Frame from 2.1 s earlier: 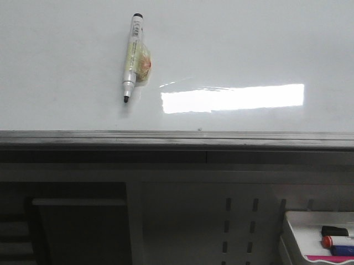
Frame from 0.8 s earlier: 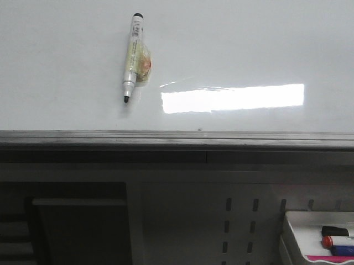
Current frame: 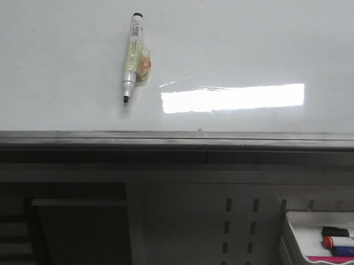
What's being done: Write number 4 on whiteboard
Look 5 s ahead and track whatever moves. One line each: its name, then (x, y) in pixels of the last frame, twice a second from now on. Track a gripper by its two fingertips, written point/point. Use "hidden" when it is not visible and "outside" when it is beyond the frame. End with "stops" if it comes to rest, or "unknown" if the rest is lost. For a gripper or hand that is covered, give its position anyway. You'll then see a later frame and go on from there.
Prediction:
white marker with taped magnet: (133, 57) (133, 57) (134, 57) (135, 56) (133, 57) (152, 76) (170, 96) (172, 104) (189, 93) (234, 32) (241, 24)
robot's left gripper: outside (2, 65)/(29, 58) (115, 80)/(141, 77) (135, 90)/(142, 89) (105, 102)/(108, 107) (133, 133)/(130, 143) (157, 128)/(156, 139) (156, 130)/(153, 145) outside outside outside
robot's right gripper: outside outside outside outside outside (249, 54)/(270, 41) (219, 66)/(232, 58) (216, 75)/(223, 70) (226, 63)/(233, 59) (270, 8)/(278, 6) (273, 8)/(280, 6)

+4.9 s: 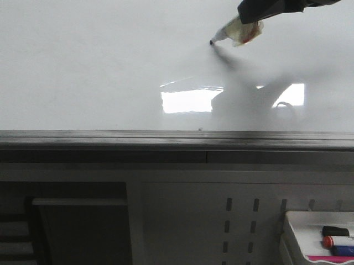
white marker with taped magnet: (243, 22) (232, 30) (197, 61) (306, 55) (313, 2) (272, 22) (264, 24) (251, 99) (232, 27) (198, 41) (164, 54)
robot's left gripper: outside outside outside outside outside outside outside outside outside (72, 79)/(71, 94) (122, 52)/(118, 76)
robot's right gripper: (273, 9)/(280, 7) (259, 25)/(266, 23) (231, 53)/(237, 50) (342, 51)/(349, 50) outside (301, 13)/(308, 12) (296, 19)/(303, 18) (275, 86)/(282, 84) (271, 9)/(277, 8) (249, 32)/(252, 26) (213, 16)/(217, 10)

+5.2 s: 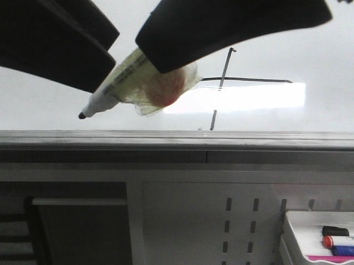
white marker with taped magnet: (150, 60) (134, 42) (121, 26) (119, 17) (85, 15) (101, 42) (107, 53) (106, 55) (106, 57) stops
robot's left gripper: (122, 52)/(119, 75) (127, 67)/(125, 84) (125, 78)/(122, 87) (128, 71)/(128, 78) (97, 55)/(104, 54) (110, 83)/(117, 82) (116, 87)/(123, 86) (113, 88)/(128, 84) (112, 91)/(144, 83) (76, 35)/(115, 20) outside
robot's right gripper: (197, 26)/(201, 18) outside outside outside outside outside outside outside outside outside outside

